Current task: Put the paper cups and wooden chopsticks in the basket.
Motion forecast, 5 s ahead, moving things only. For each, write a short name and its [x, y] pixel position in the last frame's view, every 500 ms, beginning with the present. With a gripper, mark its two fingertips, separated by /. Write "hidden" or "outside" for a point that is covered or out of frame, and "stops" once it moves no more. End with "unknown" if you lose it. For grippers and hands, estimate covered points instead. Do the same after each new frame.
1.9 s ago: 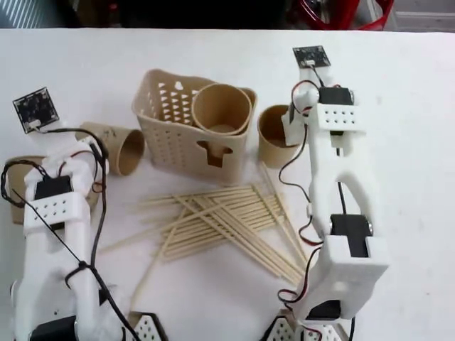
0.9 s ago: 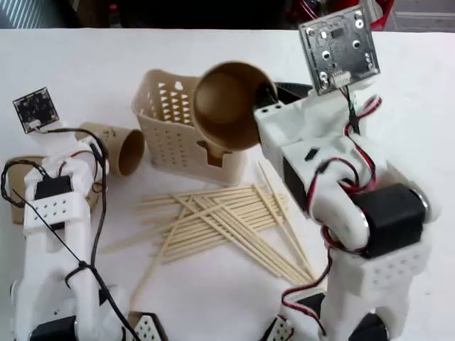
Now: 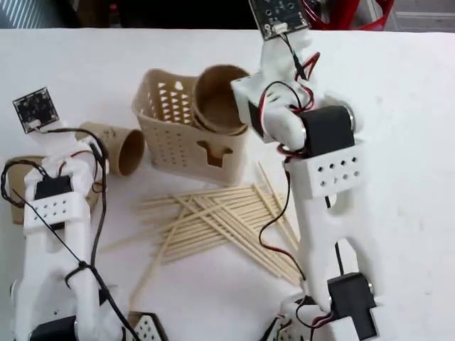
brown paper cup: [223, 104] [220, 115] stops
brown paper cup: [31, 189] hidden [32, 189] [32, 189] [43, 192] [23, 181] [13, 157] [93, 98] [223, 65] [230, 90] [226, 104]
brown paper cup: [77, 193] [77, 193] [77, 193] [77, 193] [88, 196] [95, 197] [100, 198] stops
left gripper: [65, 169]/[82, 168] [54, 165]/[73, 163] [14, 164]/[34, 156] [2, 158]/[28, 139] [26, 164]/[43, 154] outside outside [60, 92]/[71, 91] [185, 50]/[195, 50] [201, 67]/[212, 68] [200, 82]/[219, 83]
right gripper: [245, 96]/[257, 92] [262, 130]/[288, 120] [274, 191]/[299, 179] [275, 217]/[297, 206] [275, 219]/[296, 209] [274, 220]/[295, 210] [276, 220]/[297, 211] [287, 217]/[309, 211] stops

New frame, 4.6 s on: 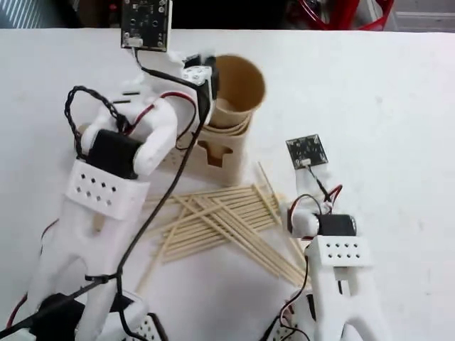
brown paper cup: [232, 94] [225, 107] [221, 114] stops
brown paper cup: [100, 198] [100, 198] [100, 198] [100, 198] [100, 198] [100, 198] [101, 198] [102, 198] [102, 198] [100, 199] [86, 199]
left gripper: [205, 71]/[215, 72] [199, 84]/[219, 86] [172, 106]/[198, 110] [112, 139]/[137, 147] [67, 158]/[89, 170] [75, 153]/[80, 183] [84, 153]/[89, 182] [94, 153]/[99, 181] [95, 155]/[99, 183] [95, 166]/[98, 184] [71, 172]/[76, 183]

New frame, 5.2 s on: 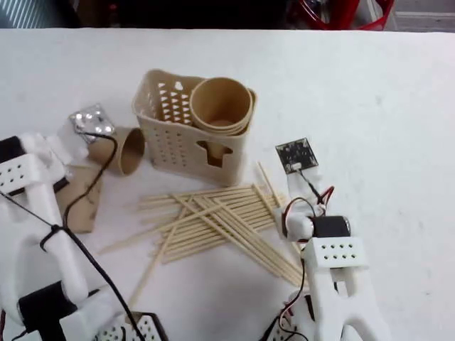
brown paper cup: [110, 148] [110, 148] [110, 148] [112, 147] [104, 144] [97, 140] [85, 80] [189, 77] [218, 90] [220, 104] [220, 107]
brown paper cup: [77, 199] [78, 199] [78, 199] hidden hidden hidden [54, 199] hidden hidden [54, 199] [54, 199]
left gripper: [55, 173]/[62, 183] [14, 187]/[27, 187] [75, 154]/[90, 166] [106, 147]/[124, 164] [97, 146]/[111, 157] [87, 144]/[98, 151] [60, 81]/[71, 83] [150, 63]/[161, 66] [156, 72]/[175, 74] [133, 84]/[163, 85] [54, 113]/[84, 115]
right gripper: [282, 220]/[305, 213] [282, 220]/[305, 213] [282, 220]/[305, 213] [282, 220]/[305, 213] [282, 220]/[305, 213] [282, 220]/[305, 213] [291, 208]/[313, 203] [297, 198]/[319, 195] [299, 196]/[320, 193] [299, 196]/[321, 192] [295, 198]/[317, 194]

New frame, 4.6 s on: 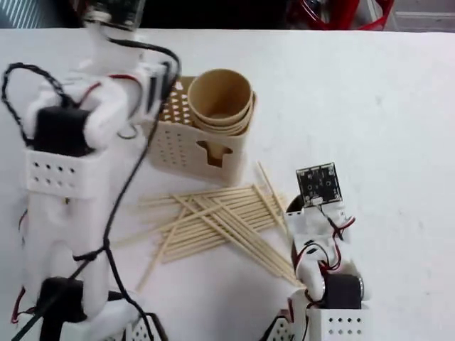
brown paper cup: [54, 199] [54, 199] [54, 199] [45, 197] [22, 169] [78, 66] [178, 46] [216, 70] [221, 86] [221, 99] [221, 106]
left gripper: [129, 86]/[161, 87] [36, 119]/[65, 122] [36, 173]/[67, 161] [57, 184]/[70, 181] [38, 158]/[48, 153] [105, 69]/[119, 66] [204, 55]/[220, 59] [236, 77]/[247, 83] [233, 88]/[246, 95] [227, 95]/[242, 103] [205, 106]/[222, 113]
right gripper: [299, 195]/[321, 192] [294, 198]/[316, 194] stops

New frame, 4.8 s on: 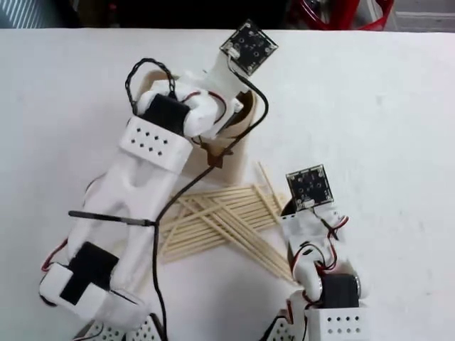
wooden chopstick: [288, 223] [288, 223] [288, 223] [288, 223] [288, 223] [288, 223] [289, 222] [289, 220] [323, 186] [271, 131] [196, 72]
wooden chopstick: [285, 234] [285, 234] [285, 234] [285, 234] [285, 234] [285, 234] [287, 232] [288, 229] [321, 192] [270, 136] [196, 77]
left gripper: [223, 99]/[240, 108] [179, 116]/[196, 121] [135, 133]/[153, 135] [91, 150]/[109, 148] stops
right gripper: [294, 198]/[316, 194] [287, 202]/[308, 196] [280, 207]/[301, 197] [274, 211]/[294, 199] [275, 214]/[296, 204] [275, 226]/[298, 218] [280, 228]/[296, 222] [285, 230]/[295, 225] [318, 189]/[327, 186] [262, 119]/[272, 115] [182, 44]/[194, 40]

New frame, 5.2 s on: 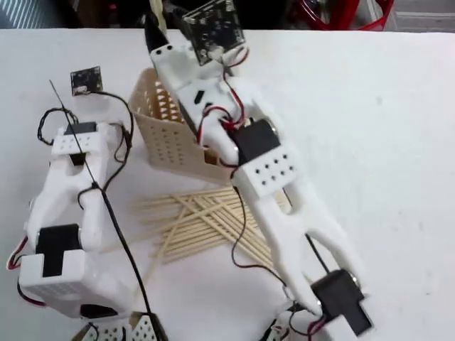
beige plastic basket: [191, 126] [191, 126] [191, 126] [191, 126] [194, 126] [214, 119] [243, 109] [257, 107] stops
brown paper cup: [217, 121] [217, 121] [217, 121] [217, 121] [221, 121] [242, 115] [271, 105] [283, 101] stops
brown paper cup: hidden hidden hidden hidden [221, 117] [243, 110] [271, 101] [284, 97] stops
brown paper cup: hidden hidden hidden hidden [221, 113] [244, 106] [272, 97] [286, 93] stops
brown paper cup: hidden hidden hidden hidden [222, 109] [244, 102] [272, 93] [287, 90] stops
brown paper cup: hidden [217, 105] hidden hidden [222, 104] [245, 97] [273, 88] [288, 85] stops
wooden chopstick: [166, 48] [159, 103] [158, 104] [158, 104] [160, 103] [178, 99] [207, 90] [221, 82] stops
wooden chopstick: [166, 54] hidden [174, 134] [174, 134] [178, 133] [201, 129] [230, 120] [244, 114] stops
left gripper: [93, 151]/[112, 150] [93, 151]/[112, 150] [93, 151]/[112, 150] [93, 151]/[112, 150] [93, 151]/[112, 150] [93, 151]/[112, 150] [93, 151]/[112, 150] [93, 151]/[112, 150] [93, 151]/[112, 150] [131, 161]/[147, 178] [145, 180]/[158, 200]
right gripper: [150, 14]/[163, 9] [154, 35]/[182, 27] [175, 55]/[205, 44] [210, 92]/[239, 83] [239, 113]/[259, 106] [264, 104]/[275, 101] [291, 94]/[302, 93] [301, 94]/[313, 93] [311, 99]/[337, 94] [311, 209]/[334, 198] [314, 235]/[337, 227]

